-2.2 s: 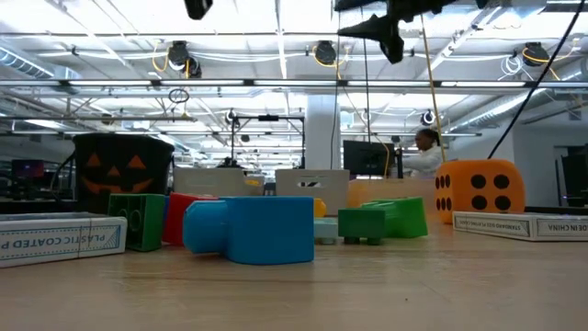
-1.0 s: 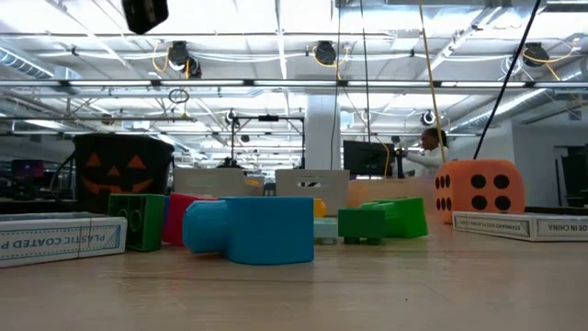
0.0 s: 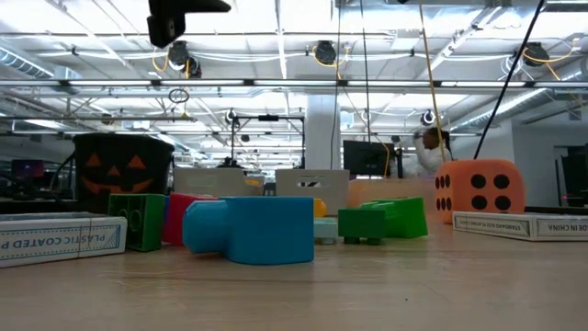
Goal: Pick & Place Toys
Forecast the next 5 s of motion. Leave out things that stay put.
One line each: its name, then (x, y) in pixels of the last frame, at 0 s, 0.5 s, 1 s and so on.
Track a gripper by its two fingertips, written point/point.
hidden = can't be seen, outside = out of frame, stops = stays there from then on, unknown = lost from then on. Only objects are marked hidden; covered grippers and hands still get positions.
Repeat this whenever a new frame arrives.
robot's left gripper: (231, 9)/outside (219, 76)/(216, 41) (213, 138)/(194, 130) (206, 184)/(179, 185) (205, 208)/(181, 212) (207, 206)/(195, 208) (212, 202)/(205, 202) (262, 136)/(262, 136) (268, 138)/(268, 129) (254, 192)/(259, 185) (246, 213)/(250, 210)
robot's right gripper: outside/(399, 3) outside/(400, 4) (398, 4)/(398, 14) (399, 6)/(399, 15) stops

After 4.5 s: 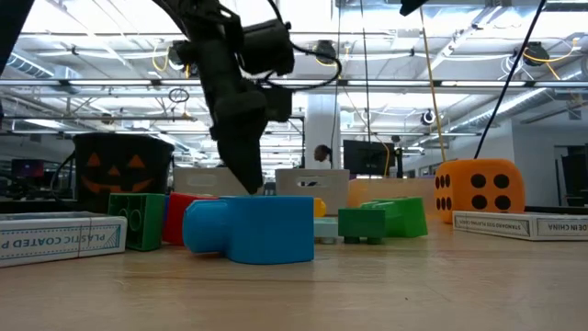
dark green toy brick: hidden hidden hidden hidden (283, 113) (251, 75) (236, 109) (234, 145) (225, 163) (219, 177) (220, 177)
robot's left gripper: (254, 192)/(259, 185) (246, 213)/(250, 210) (234, 219)/(237, 222) (243, 193)/(244, 192) (266, 116)/(267, 110) (222, 73)/(228, 67) (217, 110)/(227, 107) (226, 152)/(238, 150) (210, 161)/(222, 162) (209, 170)/(220, 171) (214, 171)/(226, 171)
robot's right gripper: (402, 7)/(403, 17) (402, 7)/(403, 17) (403, 8)/(404, 17) (403, 8)/(404, 17) (404, 9)/(405, 18) outside/(383, 5) (367, 22)/(372, 26) (372, 53)/(376, 55) (371, 56)/(375, 59) (365, 52)/(371, 56) (362, 50)/(369, 55)

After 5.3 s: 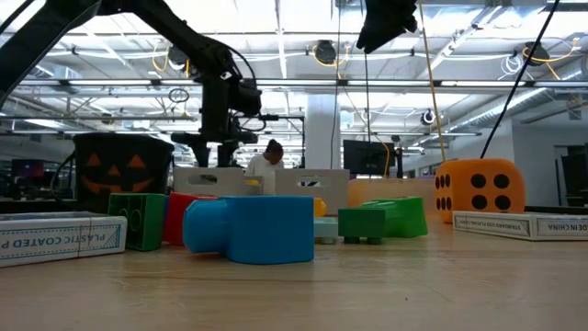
dark green toy brick: (214, 178) (212, 180) (210, 180) (206, 180) (202, 180) (202, 181) hidden hidden hidden hidden hidden
robot's left gripper: (206, 177)/(218, 178) (209, 183)/(221, 182) (203, 179)/(214, 179) (199, 179)/(209, 179) (197, 180)/(206, 179) (197, 180)/(208, 179) (197, 176)/(213, 175) (258, 111)/(272, 99) (334, 27)/outside outside (181, 23)/outside
robot's right gripper: (362, 50)/(369, 55) (362, 50)/(369, 55) (359, 59)/(366, 63) (353, 72)/(360, 77) (348, 69)/(356, 74) (347, 68)/(355, 74) (347, 68)/(355, 74) (347, 68)/(355, 73) (368, 33)/(374, 42) outside/(372, 19) outside

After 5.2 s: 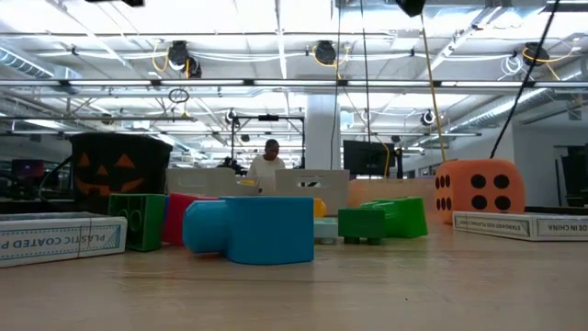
blue and white playing card box: (51, 238) (51, 238) (51, 238) (51, 238) (51, 238) (51, 238) (52, 239) (54, 242) (53, 241) (49, 239) (45, 212)
robot's left gripper: (142, 7)/outside (36, 17)/outside (53, 25)/outside (28, 67)/outside (19, 163)/(50, 108) outside outside/(13, 232) (24, 241)/(49, 231) (7, 249)/(7, 250) outside/(1, 256) outside
robot's right gripper: outside outside/(381, 11) outside outside outside outside outside outside stops

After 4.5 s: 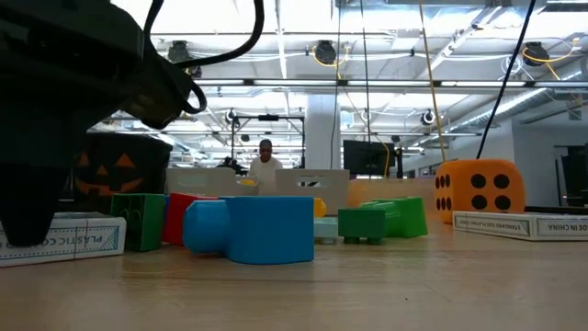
blue and white playing card box: (49, 239) (45, 212) (41, 185) (39, 169) hidden hidden hidden hidden hidden hidden hidden
robot's left gripper: outside/(1, 256) outside outside (39, 130)/(67, 113) outside outside outside outside outside outside outside

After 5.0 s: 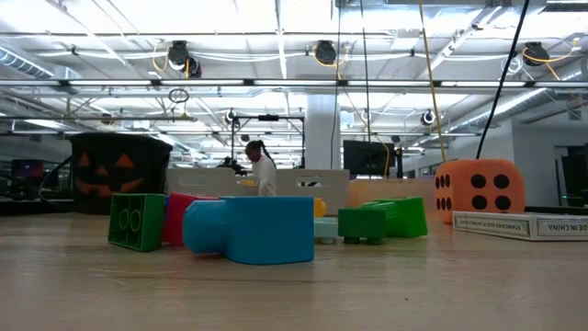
blue and white playing card box: hidden hidden hidden (291, 8) (298, 45) (306, 92) (314, 138) (313, 150) (313, 161) (311, 169) (310, 172)
robot's left gripper: outside outside outside outside (230, 7)/outside (230, 10)/outside (230, 12)/outside (231, 18)/outside stops
robot's right gripper: outside outside outside outside (317, 38)/(319, 41) (314, 99)/(317, 102) (321, 124)/(325, 127) (323, 139)/(326, 142) (318, 151)/(322, 154) (315, 157)/(319, 160) (315, 157)/(319, 161)

